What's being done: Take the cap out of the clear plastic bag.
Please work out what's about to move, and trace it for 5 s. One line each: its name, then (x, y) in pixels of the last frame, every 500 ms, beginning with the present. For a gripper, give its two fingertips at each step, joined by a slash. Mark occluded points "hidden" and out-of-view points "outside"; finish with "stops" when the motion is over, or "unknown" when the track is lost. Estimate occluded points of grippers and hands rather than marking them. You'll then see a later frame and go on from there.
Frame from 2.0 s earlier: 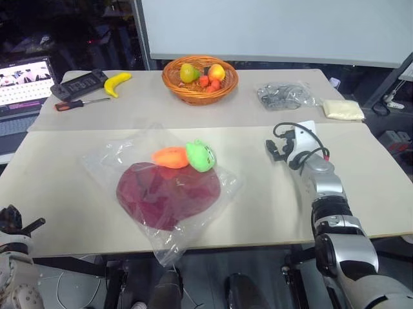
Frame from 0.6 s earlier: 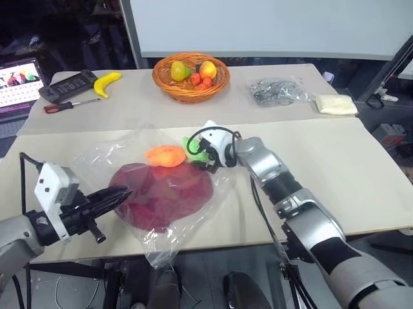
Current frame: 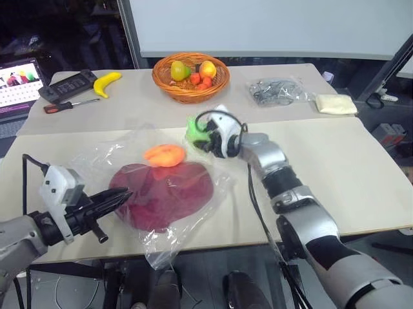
green plush toy: (199, 131) hidden hidden (278, 126) (275, 127) (275, 127) (276, 126) (273, 124) stops
orange plush toy: (165, 156) (162, 157) (159, 157) (164, 156) (166, 156) (169, 155) (170, 150) (186, 136) (192, 137) (194, 137) (196, 135)
dark red cap: (160, 195) (157, 196) (154, 197) (159, 196) (159, 196) (161, 194) (168, 196) (176, 180) stops
clear plastic bag: (154, 192) (151, 193) (148, 194) (152, 192) (152, 192) (153, 188) (159, 189) (168, 172) stops
left gripper: (128, 189)/(133, 192) (130, 191)/(135, 194) (133, 193)/(137, 196) (134, 194)/(138, 198) stops
right gripper: (194, 143)/(203, 125) (185, 124)/(198, 106) (176, 104)/(193, 88) (147, 122)/(163, 106) (155, 165)/(168, 150) (161, 166)/(168, 156) (169, 152)/(177, 147) (181, 135)/(187, 132) (181, 142)/(192, 135) (186, 142)/(196, 136) (202, 139)/(206, 134)

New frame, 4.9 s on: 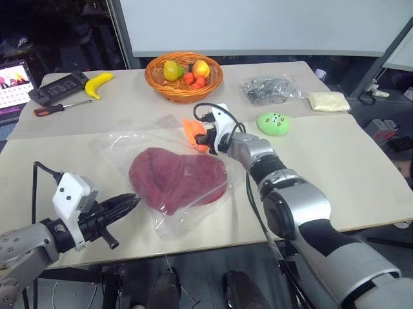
green plush toy: (273, 124) (271, 123) (269, 123) (271, 123) (276, 126) (283, 128) (285, 129) stops
orange plush toy: (196, 135) hidden hidden (301, 131) (304, 132) (311, 136) (315, 137) stops
dark red cap: (176, 179) (175, 180) (174, 180) (174, 180) (181, 178) (189, 176) (197, 172) (204, 168) (210, 164) stops
clear plastic bag: (172, 173) (170, 173) (168, 174) (169, 174) (176, 173) (182, 172) (189, 167) (195, 163) (202, 158) stops
left gripper: (136, 194)/(141, 199) (136, 194)/(141, 199) (137, 194)/(142, 198) (132, 198)/(137, 201) (133, 193)/(136, 193) (152, 183)/(154, 184) (168, 175)/(168, 181) (178, 167)/(177, 180) (189, 159)/(185, 178) (190, 163)/(185, 179) (190, 171)/(188, 178)
right gripper: (195, 139)/(198, 135) (232, 138)/(238, 132) (270, 137)/(278, 129) (265, 118)/(284, 108) (246, 178)/(250, 157) (237, 190)/(240, 167) (234, 186)/(240, 164) (233, 182)/(240, 161) (231, 178)/(239, 157) (230, 176)/(238, 154) (229, 176)/(237, 154)

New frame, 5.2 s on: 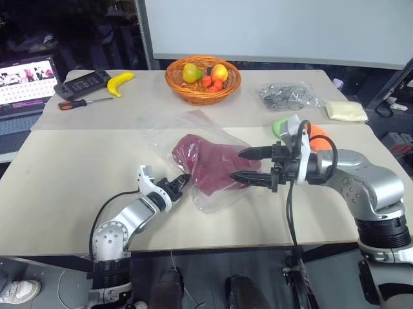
green plush toy: (287, 129) (277, 126) (283, 126) (289, 128) (289, 129) (288, 129) (280, 127) (273, 125) (278, 126) (280, 126) (285, 127)
orange plush toy: (318, 138) (308, 135) (312, 134) (318, 137) (319, 138) (318, 137) (309, 134) (301, 132) (307, 133) (309, 133) (315, 135)
dark red cap: (213, 164) (204, 165) (208, 165) (213, 165) (214, 164) (215, 161) (189, 153) (157, 143) (156, 141) (157, 143) (162, 142)
clear plastic bag: (203, 158) (196, 162) (199, 161) (204, 161) (205, 158) (205, 155) (182, 144) (156, 130) (156, 130) (156, 131) (161, 130)
left gripper: (190, 174)/(190, 177) (145, 186)/(139, 201) (157, 173)/(147, 186) (188, 174)/(180, 190) (204, 178)/(196, 191) (204, 180)/(200, 185) (171, 168)/(169, 172) (130, 151)/(129, 154) (118, 140)/(123, 146) (85, 106)/(113, 124) (119, 144)/(133, 169)
right gripper: (229, 176)/(237, 154) (226, 176)/(235, 156) (222, 179)/(230, 158) (222, 180)/(231, 159) (223, 180)/(232, 159) (225, 179)/(234, 158) (227, 179)/(236, 158) (225, 180)/(234, 159) (222, 182)/(231, 161) (220, 185)/(228, 164) (219, 186)/(227, 166)

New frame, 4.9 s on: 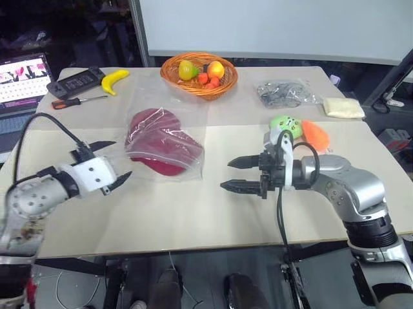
green plush toy: (285, 127) (285, 127) (285, 127) (285, 127) (285, 127) (279, 127) (279, 127) (279, 127) (278, 127) stops
orange plush toy: (315, 135) (315, 135) (315, 135) (315, 135) (314, 135) (308, 135) stops
left gripper: (117, 142)/(132, 171) (128, 151)/(135, 160) (130, 140)/(133, 144) (137, 135)/(140, 138) (146, 138)/(148, 141) (147, 141)/(149, 144) (147, 140)/(149, 143) (148, 142)/(150, 144) (150, 144)/(152, 147) stops
right gripper: (220, 185)/(227, 165) (216, 191)/(224, 169) (207, 204)/(213, 180) (170, 182)/(188, 167) (179, 166)/(188, 145) (173, 173)/(176, 153) (169, 171)/(174, 158) (176, 161)/(179, 155) (187, 160)/(191, 148) (192, 164)/(198, 144) (187, 164)/(189, 148)

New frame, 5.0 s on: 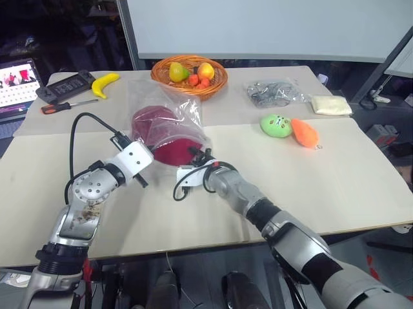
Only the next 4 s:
dark red cap: (166, 136) (165, 135) (169, 149) (174, 168) (192, 164) (244, 71) (230, 134) (226, 138) (228, 137)
clear plastic bag: (167, 127) (167, 127) (172, 129) (178, 133) (177, 134) (177, 134) (174, 135) stops
left gripper: (153, 146)/(154, 148) (155, 145)/(156, 148) (156, 147)/(157, 150) (157, 150)/(159, 152) (152, 156)/(154, 159) (152, 164)/(154, 167) (152, 160)/(154, 163) (156, 182)/(170, 199) (109, 146)/(131, 149)
right gripper: (187, 164)/(189, 148) (185, 156)/(187, 151) (201, 167)/(203, 162) (220, 180)/(223, 174) (256, 165)/(258, 161) (277, 103)/(279, 98) (247, 159)/(249, 155) (230, 194)/(245, 176) (233, 142)/(248, 136)

